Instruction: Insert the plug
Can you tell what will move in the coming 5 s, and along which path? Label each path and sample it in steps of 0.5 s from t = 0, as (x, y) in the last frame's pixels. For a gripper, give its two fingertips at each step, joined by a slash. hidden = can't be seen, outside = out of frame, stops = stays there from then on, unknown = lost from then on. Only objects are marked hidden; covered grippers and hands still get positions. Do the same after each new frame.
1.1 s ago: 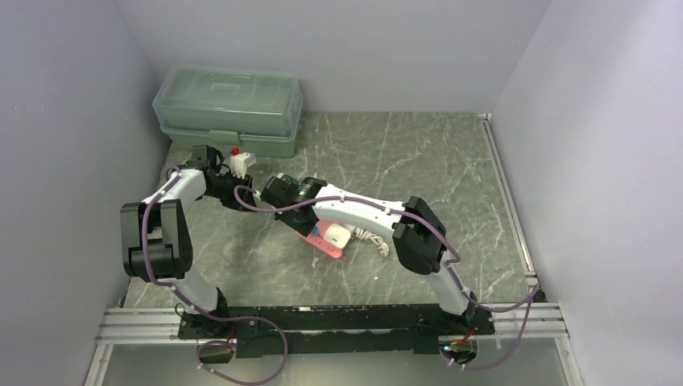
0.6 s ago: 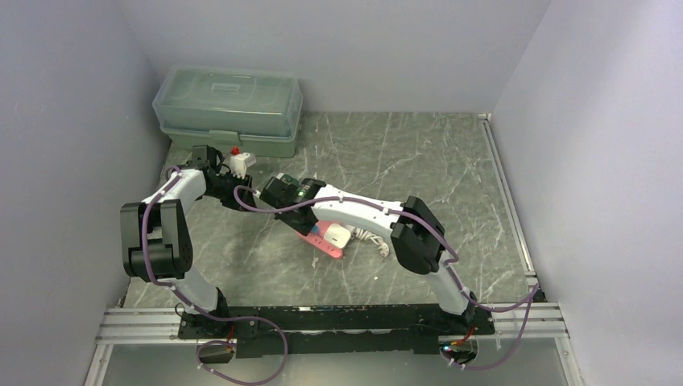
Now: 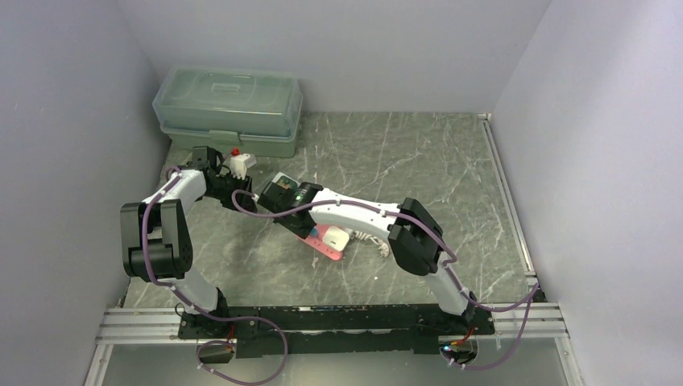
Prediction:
robot's left gripper: (251, 208)/(257, 210) (254, 207)/(259, 209) (260, 183)/(265, 185) (273, 186)/(278, 187) (277, 184)/(281, 186) stops

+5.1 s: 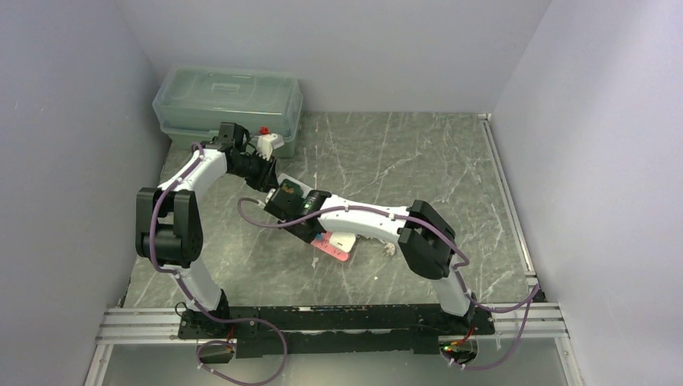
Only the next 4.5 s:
robot's left gripper: (278, 189)/(281, 191) (277, 190)/(281, 192) (278, 190)/(280, 192) (278, 191)/(280, 192) (278, 191)/(280, 193) (276, 192)/(278, 194) (266, 192)/(275, 198) (225, 169)/(249, 179) (220, 192)/(246, 195) (225, 194)/(250, 198)
robot's right gripper: (310, 234)/(312, 230) (310, 236)/(312, 231) (311, 235)/(313, 231) (312, 234)/(314, 230) (312, 234)/(314, 230) (311, 239)/(318, 225) (300, 227)/(317, 199) (373, 172)/(403, 162) (424, 191)/(454, 193) (433, 186)/(461, 192)

